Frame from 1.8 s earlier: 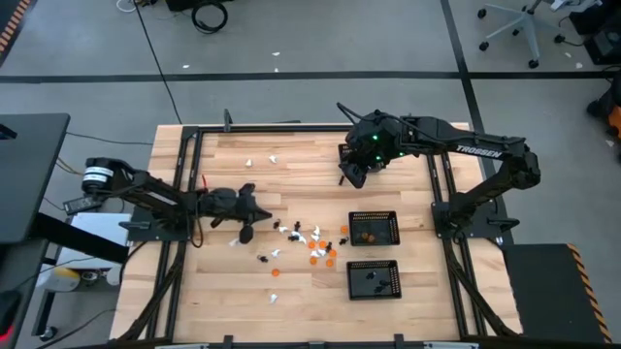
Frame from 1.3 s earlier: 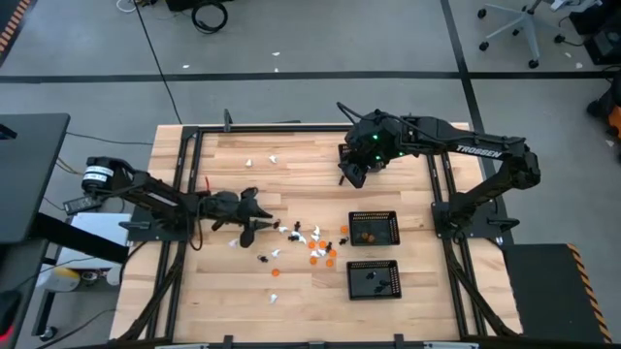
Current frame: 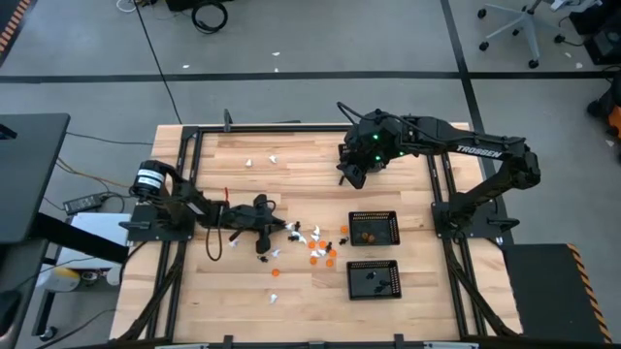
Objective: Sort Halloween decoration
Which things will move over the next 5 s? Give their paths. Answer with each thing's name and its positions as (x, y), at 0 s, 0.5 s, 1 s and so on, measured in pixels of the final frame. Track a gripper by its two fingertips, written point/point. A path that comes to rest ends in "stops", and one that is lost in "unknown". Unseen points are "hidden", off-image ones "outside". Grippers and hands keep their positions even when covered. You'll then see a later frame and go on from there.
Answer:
small black decoration: (278, 225) (284, 229) (303, 238) hidden hidden hidden (369, 280) stops
robot's left gripper: (282, 228)/(282, 231) (284, 231)/(284, 233) (308, 240)/(307, 242) (357, 257)/(356, 260) (374, 280)/(373, 283) (372, 282)/(368, 292) (359, 251)/(356, 259) (300, 197)/(300, 198) (271, 169)/(271, 169) (284, 161)/(284, 161) (279, 180)/(279, 180)
robot's right gripper: (337, 168)/(340, 161) (342, 167)/(345, 161) (346, 163)/(350, 157) (366, 146)/(370, 140) (372, 142)/(376, 135) (372, 142)/(376, 135) (377, 136)/(381, 129) (387, 118)/(392, 112) (365, 139)/(369, 132) (359, 147)/(363, 140) (341, 182)/(342, 175)

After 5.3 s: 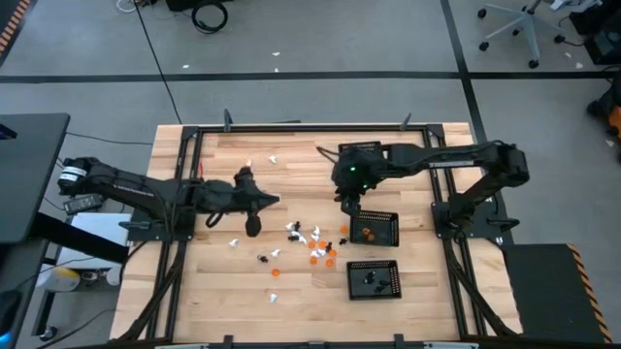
robot's left gripper: (279, 200)/(279, 200) (270, 202)/(271, 203) (268, 211)/(269, 213) (268, 215)/(269, 218) (267, 220)/(268, 222) (267, 220)/(268, 222) (267, 219)/(268, 221) (267, 193)/(269, 196) (267, 190)/(269, 192) (267, 188)/(269, 190) (268, 193)/(270, 195)
robot's right gripper: (334, 200)/(335, 193) (342, 197)/(338, 187) (343, 187)/(337, 178) (341, 188)/(335, 180) (344, 186)/(339, 179) (342, 183)/(340, 180) (339, 192)/(339, 190) (357, 238)/(356, 236) (380, 280)/(380, 278) (382, 282)/(383, 280) (382, 290)/(383, 285)

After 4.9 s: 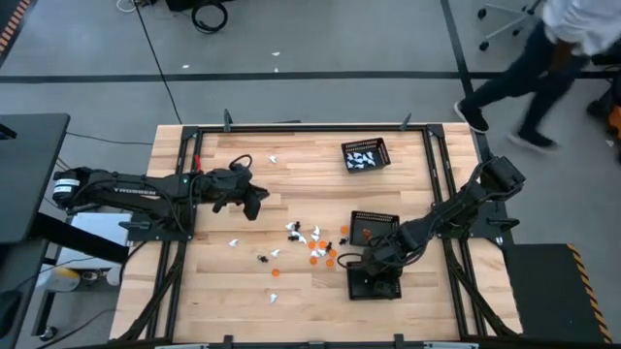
orange pumpkin decoration: (344, 230) (344, 230) hidden hidden hidden hidden hidden hidden hidden hidden (371, 239)
robot's left gripper: (268, 192)/(269, 195) (269, 197)/(270, 200) (269, 197)/(271, 200) (269, 197)/(271, 200) (269, 197)/(271, 200) (269, 197)/(270, 200) (269, 197)/(270, 200) (269, 197)/(270, 200) (269, 197)/(270, 200) (269, 191)/(271, 194) (278, 177)/(280, 180)
robot's right gripper: (383, 290)/(384, 286) (386, 296)/(388, 288) (359, 264)/(361, 255) (330, 241)/(332, 232) (343, 233)/(346, 222) (343, 233)/(345, 221) (345, 232)/(346, 224) (344, 229)/(344, 224) (338, 229)/(338, 223) (365, 234)/(366, 228) (376, 238)/(376, 231)

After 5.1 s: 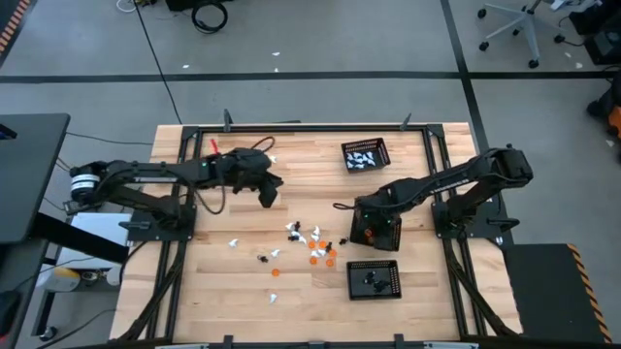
robot's left gripper: (282, 180)/(283, 183) (269, 158)/(272, 161) (246, 157)/(252, 165) (246, 162)/(254, 170) (249, 165)/(253, 170) (250, 166)/(252, 169) (257, 164)/(259, 167) (272, 174)/(273, 176) (314, 171)/(315, 173) (345, 159)/(347, 160) (342, 163)/(343, 165)
robot's right gripper: (376, 238)/(376, 230) (369, 224)/(370, 215) (351, 209)/(353, 199) (352, 209)/(354, 199) (349, 210)/(350, 201) (348, 210)/(349, 200) (349, 210)/(351, 200) (357, 204)/(358, 194) (372, 193)/(375, 184) (383, 191)/(387, 183) (375, 192)/(380, 184)

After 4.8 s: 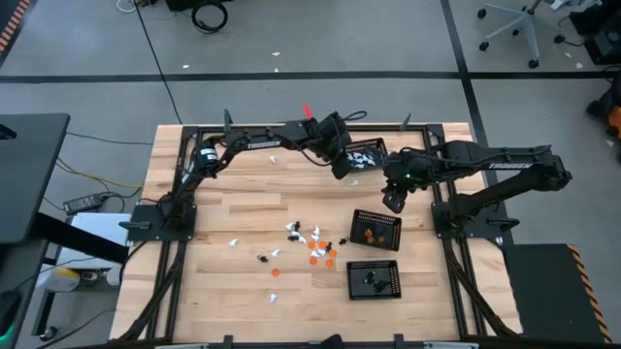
robot's left gripper: (345, 160)/(346, 162) (338, 164)/(339, 166) (309, 167)/(309, 168) (294, 170)/(294, 171) (292, 173)/(293, 174) stops
robot's right gripper: (381, 191)/(386, 183) (363, 193)/(369, 188) (350, 188)/(358, 185) (338, 184)/(353, 183) (344, 187)/(358, 186) (347, 183)/(362, 183) (345, 183)/(359, 183) (348, 183)/(358, 183) (350, 186)/(357, 186) (346, 192)/(352, 191) (345, 191)/(356, 191)

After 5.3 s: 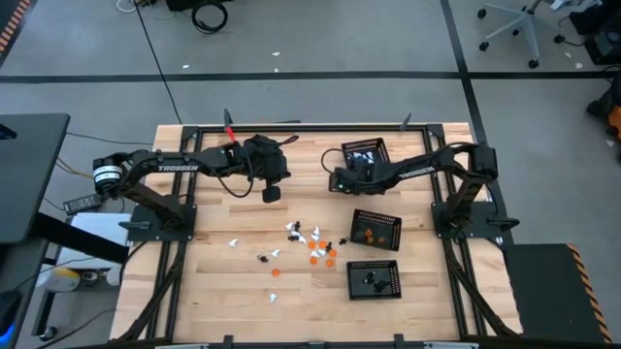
robot's right gripper: (341, 184)/(354, 185) (337, 174)/(349, 176) (334, 176)/(346, 178) (338, 170)/(350, 171) (337, 171)/(349, 170) (339, 174)/(347, 173) (341, 177)/(344, 176) (338, 176)/(342, 176) (336, 173)/(339, 173) (346, 153)/(349, 152) (360, 154)/(365, 152)

